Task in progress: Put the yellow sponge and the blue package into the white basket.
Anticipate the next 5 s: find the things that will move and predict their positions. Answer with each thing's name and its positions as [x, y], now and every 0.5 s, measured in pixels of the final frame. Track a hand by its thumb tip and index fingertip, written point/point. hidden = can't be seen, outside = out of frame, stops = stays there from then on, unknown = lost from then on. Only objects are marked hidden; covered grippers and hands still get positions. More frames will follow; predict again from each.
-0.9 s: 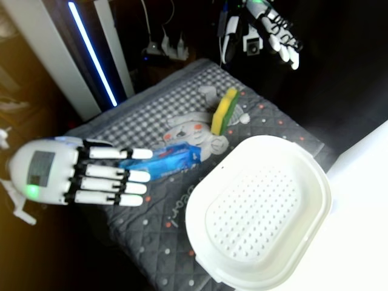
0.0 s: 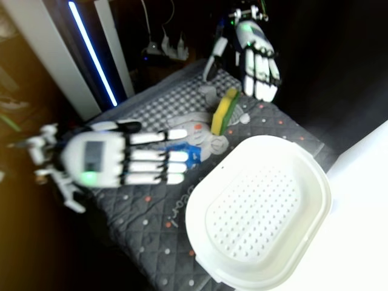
yellow and green sponge: [225, 112] [222, 110] [218, 108] [213, 97] [228, 91] [271, 126] [263, 150] [249, 135] [270, 164] [278, 176] [278, 176]
blue package: [159, 162] [157, 162] [155, 162] [149, 161] [173, 152] [234, 179] [244, 184] hidden [246, 190] stops
left robot hand: [140, 126]/[186, 133] [144, 137]/[184, 143] [148, 147]/[181, 153] [144, 150]/[173, 159] [165, 142]/[196, 149] [229, 170]/[261, 179] [233, 156]/[291, 173] [225, 135]/[297, 145] [147, 120]/[216, 110] [100, 110]/[157, 100] [78, 104]/[121, 107]
right robot hand: [206, 80]/[249, 95] [211, 85]/[237, 103] [216, 90]/[226, 111] [216, 81]/[219, 105] [229, 72]/[233, 97] [267, 105]/[283, 135] [261, 136]/[307, 168] [244, 122]/[309, 149] [228, 77]/[296, 72] [214, 51]/[276, 31] [204, 40]/[256, 17]

